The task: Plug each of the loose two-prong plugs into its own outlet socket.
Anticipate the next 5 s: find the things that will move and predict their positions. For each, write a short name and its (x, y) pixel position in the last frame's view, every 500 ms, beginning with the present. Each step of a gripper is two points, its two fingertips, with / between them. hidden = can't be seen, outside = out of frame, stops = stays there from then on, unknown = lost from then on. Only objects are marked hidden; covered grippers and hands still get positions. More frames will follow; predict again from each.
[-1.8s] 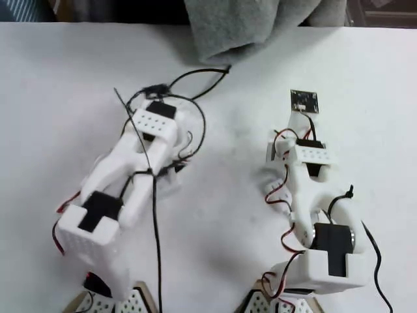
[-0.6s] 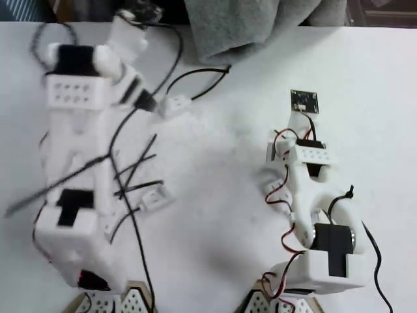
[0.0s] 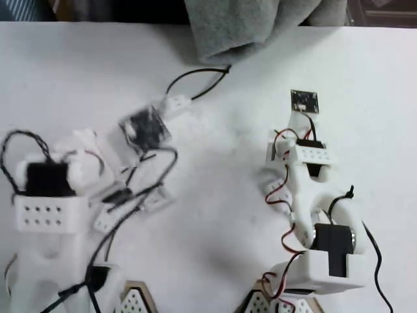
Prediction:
white outlet socket with black cord: (155, 199) (155, 199) (155, 199) hidden hidden hidden hidden (190, 113) stops
white two-prong plug with black cord: (164, 189) (164, 189) (164, 189) hidden hidden hidden hidden hidden hidden hidden (194, 99)
left gripper: (117, 188)/(126, 199) (143, 189)/(153, 204) (149, 190)/(160, 210) (159, 174)/(170, 190) (169, 158)/(180, 171) (194, 125)/(205, 139) (186, 110)/(197, 125) (184, 96)/(199, 110) (153, 137)/(171, 153) (122, 178)/(142, 196) (91, 218)/(113, 239)

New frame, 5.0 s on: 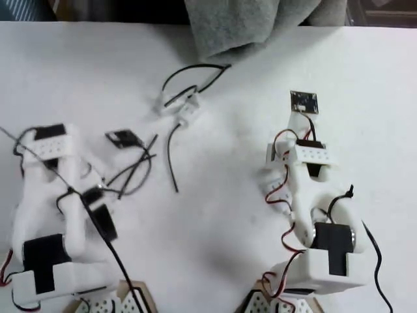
white outlet socket with black cord: (173, 103) (173, 103) (173, 103) (173, 102) (170, 98) (165, 92) stops
white two-prong plug with black cord: (161, 102) (161, 102) (161, 102) (159, 96) (155, 92) (150, 90) stops
white outlet socket with black cord: (189, 112) (189, 112) (189, 112) (200, 107) (201, 103) (199, 98) stops
white two-prong plug with black cord: (194, 99) (194, 99) (195, 99) (196, 90) (195, 88) stops
white outlet socket with black cord: hidden hidden hidden (175, 145) hidden hidden hidden hidden (191, 166) stops
left gripper: (91, 218)/(113, 239) (98, 215)/(118, 233) (108, 200)/(123, 214) (155, 155)/(167, 170) (171, 150)/(184, 164) (178, 156)/(192, 170) (186, 167)/(203, 182) (163, 157)/(180, 172) (115, 142)/(131, 155) (99, 162)/(120, 174) (98, 165)/(118, 175)

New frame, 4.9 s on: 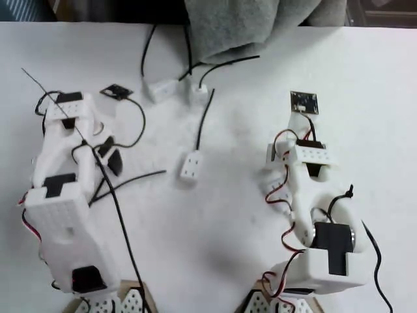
white two-prong plug with black cord: hidden hidden hidden (136, 135) hidden hidden (196, 147) (191, 148) (187, 149) (186, 148) hidden
left gripper: (98, 165)/(118, 175) (101, 164)/(116, 171) (106, 158)/(118, 165) (124, 140)/(137, 146) (147, 135)/(159, 143) (173, 141)/(187, 149) (188, 139)/(205, 147) (184, 137)/(203, 147) (180, 137)/(199, 148) stops
right gripper: (287, 176)/(298, 176) (287, 176)/(298, 176) (287, 176)/(298, 176) (287, 176)/(298, 176) (287, 176)/(298, 176) (287, 176)/(298, 176) (286, 176)/(298, 176) (285, 175)/(297, 175) (258, 126)/(281, 124) (206, 112)/(235, 100) (188, 140)/(208, 127)

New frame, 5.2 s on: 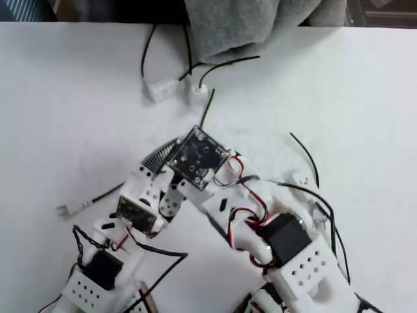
white two-prong plug with black cord: hidden (186, 145) (186, 146) (187, 147) (189, 145) (178, 138) (154, 127) hidden hidden hidden hidden
left gripper: (180, 137)/(199, 148) (181, 136)/(199, 147) (182, 137)/(199, 147) (183, 139)/(200, 149) (186, 138)/(201, 147) (173, 133)/(188, 141) (147, 123)/(166, 127) (163, 101)/(179, 106) (173, 111)/(187, 117) (174, 144)/(186, 150) (184, 165)/(196, 172)
right gripper: (180, 151)/(198, 137) (206, 120)/(223, 108) (205, 118)/(222, 107) (188, 136)/(202, 125) (198, 125)/(212, 115) (245, 109)/(261, 103) (302, 171)/(316, 172) (305, 209)/(317, 211) stops

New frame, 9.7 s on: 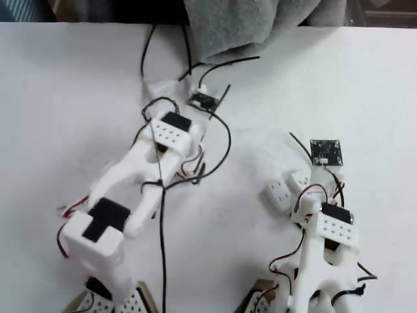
white outlet socket with black cord: (198, 96) (198, 96) (198, 96) (198, 96) (195, 96) (192, 95) (188, 95) (185, 96) (182, 96) stops
white two-prong plug with black cord: (193, 87) (193, 87) (193, 87) (193, 87) hidden hidden hidden hidden (173, 91) stops
white outlet socket with black cord: (190, 163) (194, 163) (198, 163) (202, 163) hidden hidden hidden hidden (136, 108) stops
left gripper: (180, 175)/(196, 183) (183, 172)/(198, 183) (185, 170)/(200, 182) (187, 168)/(201, 181) (180, 145)/(195, 157) (173, 123)/(188, 132) (157, 107)/(172, 115) (126, 101)/(142, 109) (95, 96)/(112, 102) (81, 121)/(101, 128) (71, 153)/(94, 162)
right gripper: (305, 209)/(317, 211) (305, 209)/(317, 211) (305, 209)/(317, 211) (305, 209)/(317, 211) (305, 209)/(317, 211) (305, 209)/(317, 211) (305, 209)/(317, 211) (305, 209)/(317, 211) (305, 209)/(317, 211) (301, 198)/(313, 199) (295, 184)/(308, 184)

